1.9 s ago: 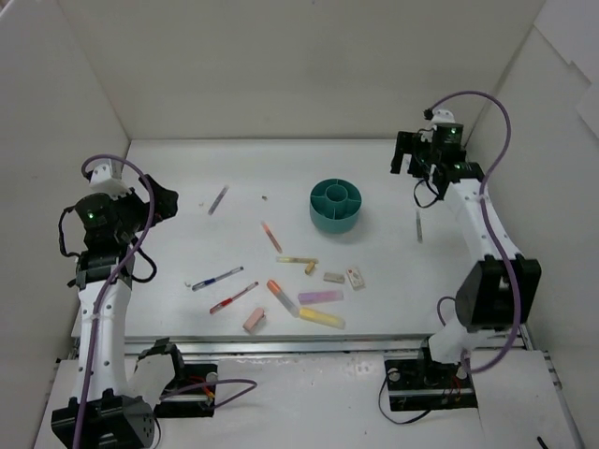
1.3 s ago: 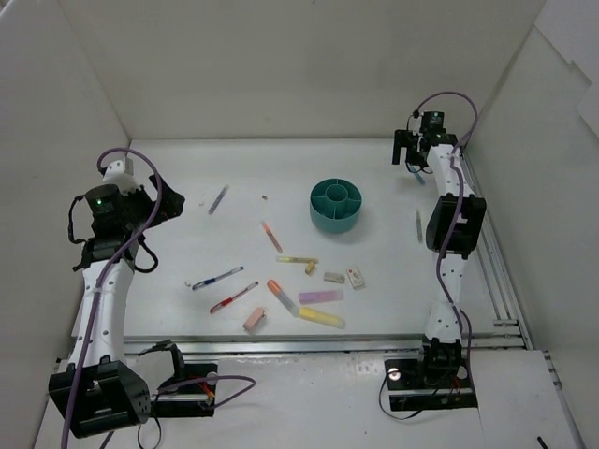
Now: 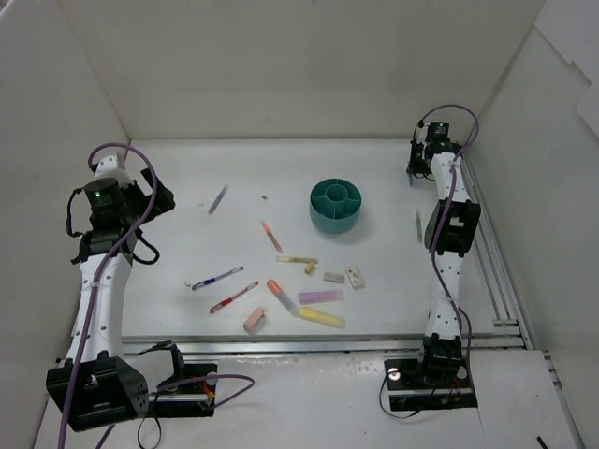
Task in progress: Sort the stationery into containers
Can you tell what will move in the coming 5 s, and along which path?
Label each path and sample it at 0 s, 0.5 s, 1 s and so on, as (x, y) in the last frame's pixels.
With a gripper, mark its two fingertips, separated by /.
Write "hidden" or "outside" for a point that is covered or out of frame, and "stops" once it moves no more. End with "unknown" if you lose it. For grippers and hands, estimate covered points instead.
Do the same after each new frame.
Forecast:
slim blue highlighter: (411, 172) (404, 178) (350, 146) (319, 167) (311, 185) (315, 187) (321, 192) (323, 195) (321, 197) hidden (327, 208)
robot's left gripper: (139, 207)/(170, 193) (139, 208)/(170, 194) (149, 212)/(180, 201) (158, 219)/(187, 208) (164, 225)/(192, 214) (163, 217)/(191, 206) (177, 194)/(205, 189) (192, 196)/(219, 193) (192, 193)/(219, 191) (199, 187)/(225, 185) (217, 194)/(235, 195)
robot's right gripper: (408, 170)/(409, 170) (401, 173)/(402, 173) (347, 139)/(348, 139) (305, 166)/(306, 165) (307, 188)/(307, 187) (314, 190)/(315, 189) (320, 191)/(321, 191) (320, 196)/(321, 195) (319, 203)/(322, 200) (313, 193)/(338, 176) (329, 192)/(355, 179)

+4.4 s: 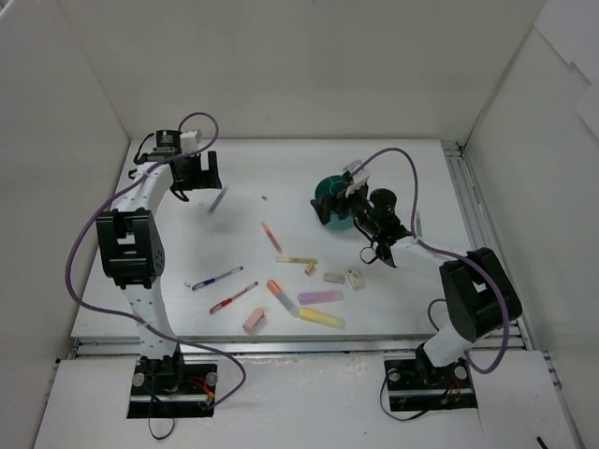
slim purple highlighter: (218, 199) (218, 199) (220, 199) (228, 201) (287, 166) (317, 165) (324, 167) (324, 178) (324, 184) hidden (323, 203)
robot's left gripper: (196, 188)/(222, 186) (212, 193)/(233, 193) (223, 197)/(230, 198) (230, 202)/(230, 202) (284, 162)/(285, 162) (317, 163)/(317, 163) (326, 168)/(326, 168) (327, 183)/(327, 182) (326, 191)/(327, 191) (316, 202)/(337, 201) (279, 165)/(311, 159)
robot's right gripper: (312, 201)/(336, 185) (325, 191)/(350, 176) (342, 194)/(367, 182) (350, 195)/(376, 184) (361, 204)/(389, 195) (384, 207)/(413, 203) (385, 207)/(415, 205) (384, 208)/(414, 205) (383, 208)/(412, 206) (385, 207)/(415, 206) (415, 186)/(446, 200)

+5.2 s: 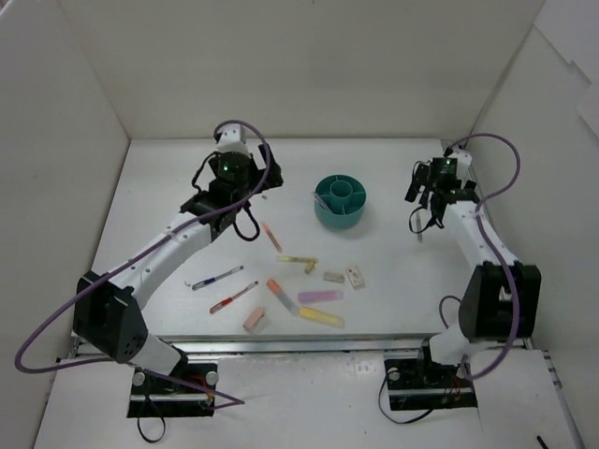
slim green highlighter: (418, 225) (418, 225) (417, 227) (352, 188) (325, 195) (319, 198) (323, 202) stops
slim orange highlighter: (271, 237) (271, 237) (271, 237) (271, 237) (271, 237) (271, 237) (271, 237) (271, 237) (270, 237) (278, 212) (313, 176)
robot's left gripper: (249, 176)/(280, 168) (221, 219)/(251, 210) (218, 219)/(248, 210) (217, 224)/(247, 215) (225, 228)/(254, 219) (233, 225)/(262, 216) (246, 224)/(274, 215) (261, 226)/(277, 218) (266, 232)/(268, 231) (266, 216)/(267, 216) (313, 164)/(313, 164)
robot's right gripper: (417, 197)/(447, 209) (406, 218)/(428, 222) (416, 223)/(417, 223) (355, 190)/(356, 189) (319, 195)/(319, 194) (316, 195)/(318, 194) (320, 198)/(332, 185) (335, 198)/(364, 179) (356, 188)/(390, 180) (362, 189)/(397, 181) (371, 190)/(407, 185)

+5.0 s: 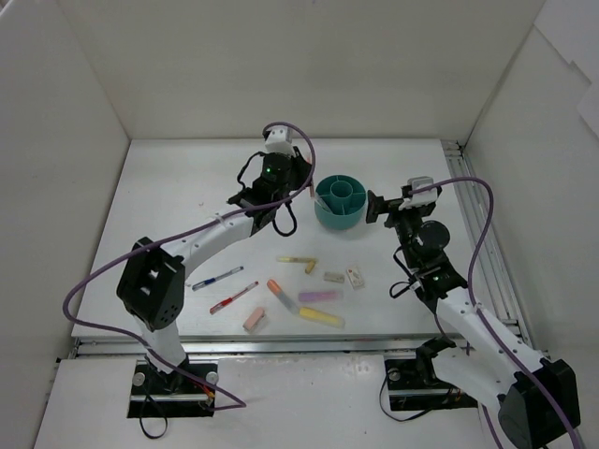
slim orange highlighter: (311, 176) (331, 180) (329, 190) (328, 191) (326, 195) (325, 195) (325, 195) (325, 195) (325, 195) hidden (325, 195)
slim yellow highlighter: (297, 259) (297, 259) (297, 259) (297, 259) (297, 259) (297, 259) (297, 259) (297, 259) (296, 251) (304, 235) (317, 191)
robot's left gripper: (309, 166)/(310, 166) (334, 169)/(335, 169) (330, 181)/(331, 181) (326, 183)/(327, 183) (323, 186)/(329, 186) (299, 186)/(329, 186) (207, 220)/(238, 206) (184, 251)/(215, 234) (179, 257)/(209, 239) stops
robot's right gripper: (370, 191)/(406, 185) (382, 189)/(419, 185) (384, 191)/(421, 187) (384, 191)/(421, 187) (383, 191)/(419, 187) (357, 199)/(389, 184) (298, 248)/(311, 220) (287, 265)/(295, 239) (289, 254)/(291, 249) (291, 235)/(292, 234) (309, 179)/(310, 178)

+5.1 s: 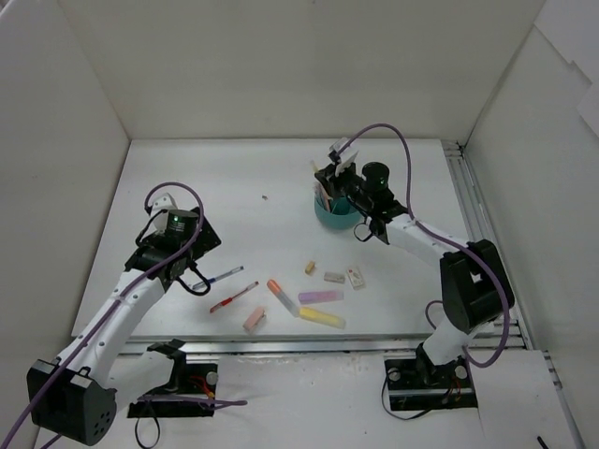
slim yellow highlighter: (320, 178) (320, 187) (325, 195) (329, 200) (329, 201) hidden (329, 201) stops
blue gel pen: (217, 278) (217, 278) (217, 278) (217, 278) (217, 278) (217, 278) (217, 278) (217, 278) (220, 260) (243, 201) (294, 134)
robot's left gripper: (180, 255)/(210, 237) (183, 255)/(213, 237) (184, 255)/(213, 237) (184, 254)/(213, 237) (189, 256)/(219, 240) (196, 286)/(220, 262) (204, 294)/(218, 268) (209, 284)/(214, 271) (213, 275)/(213, 274) (240, 186)/(241, 186) (298, 127)/(299, 127)
robot's right gripper: (314, 174)/(315, 173) (313, 183)/(314, 183) (319, 199)/(323, 196) (314, 192)/(333, 179) (309, 208)/(335, 189) (312, 225)/(339, 206) (323, 214)/(353, 198) (331, 207)/(363, 191) (338, 204)/(371, 190) (346, 204)/(381, 193) (368, 194)/(405, 190)

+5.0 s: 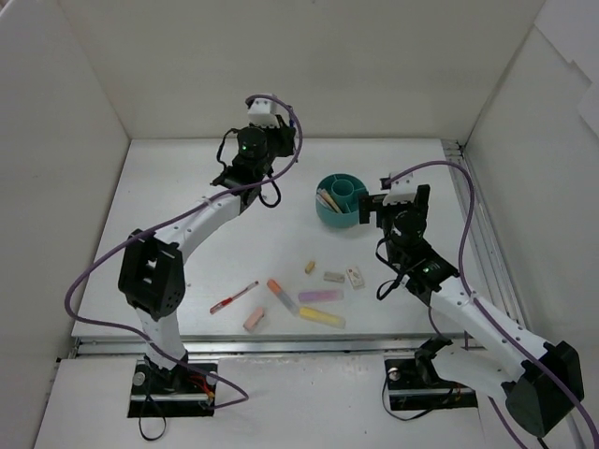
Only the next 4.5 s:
blue gel pen: (293, 135) (331, 135) (334, 159) (332, 179) stops
red gel pen: (234, 297) (234, 297) (234, 297) (234, 297) (234, 297) (234, 297) (234, 295) (235, 290) (235, 268) (233, 245)
robot's left gripper: (294, 129)/(294, 129) (334, 131)/(335, 132) (334, 156)/(335, 156) (326, 173)/(334, 176) (283, 170)/(311, 176) (222, 280)/(251, 265) (226, 310)/(248, 286) (224, 306)/(235, 283) (230, 283)/(230, 282) (232, 218)/(233, 218)
robot's right gripper: (368, 195)/(405, 190) (377, 195)/(414, 193) (378, 194)/(415, 192) (373, 195)/(410, 192) (347, 205)/(380, 191) (316, 217)/(345, 199) (345, 190)/(379, 187) (350, 183)/(385, 181) (363, 180)/(398, 180) (371, 183)/(407, 184)

